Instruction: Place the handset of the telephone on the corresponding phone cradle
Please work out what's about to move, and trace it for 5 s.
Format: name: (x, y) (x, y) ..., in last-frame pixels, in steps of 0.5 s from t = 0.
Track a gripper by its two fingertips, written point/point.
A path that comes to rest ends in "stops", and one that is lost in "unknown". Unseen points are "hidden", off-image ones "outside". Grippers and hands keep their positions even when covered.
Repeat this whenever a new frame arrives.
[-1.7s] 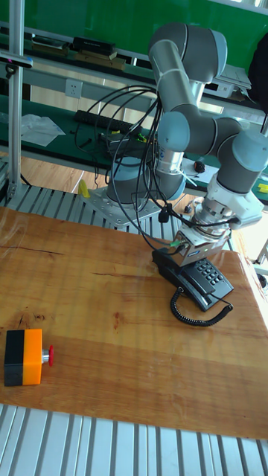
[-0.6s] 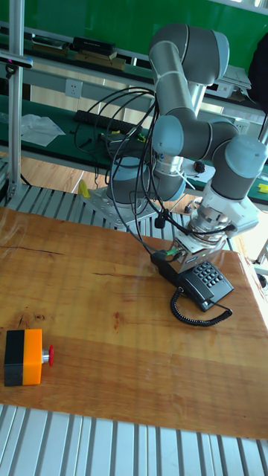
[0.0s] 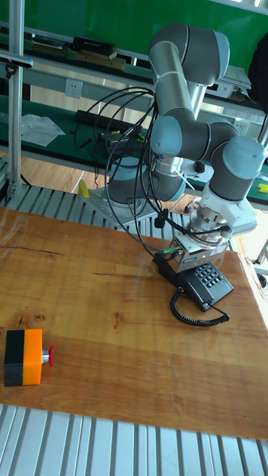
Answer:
black telephone handset: (182, 278) (182, 278) (181, 277) (178, 275) (178, 274) (183, 277) (185, 279) (187, 280) (188, 282) (188, 279) (190, 272)
robot gripper: (175, 280)/(188, 274) (175, 280)/(189, 275) (173, 279)/(187, 274) (171, 276)/(185, 272) (171, 276)/(184, 272) (176, 279)/(190, 275) (178, 280)/(192, 277) (180, 282)/(194, 278) (181, 283)/(195, 279) (180, 281)/(196, 277) (180, 275)/(198, 273)

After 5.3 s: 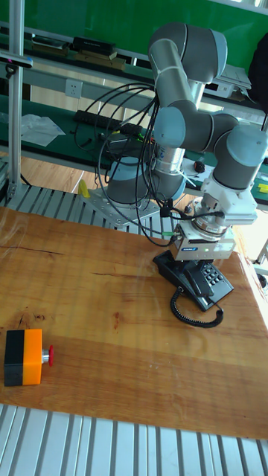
black telephone handset: (191, 269) (191, 268) (190, 268) (189, 271) (188, 274) (189, 274) (190, 273) (189, 273) (189, 273) (189, 273) (188, 276)
robot gripper: (180, 272)/(199, 270) (182, 270)/(199, 267) (184, 270)/(199, 266) (184, 274)/(198, 269) (185, 278)/(197, 272) (186, 278)/(198, 272) (187, 277)/(199, 271) (188, 278)/(198, 270) (188, 278)/(198, 270) (188, 279)/(197, 270) (187, 280)/(197, 271)

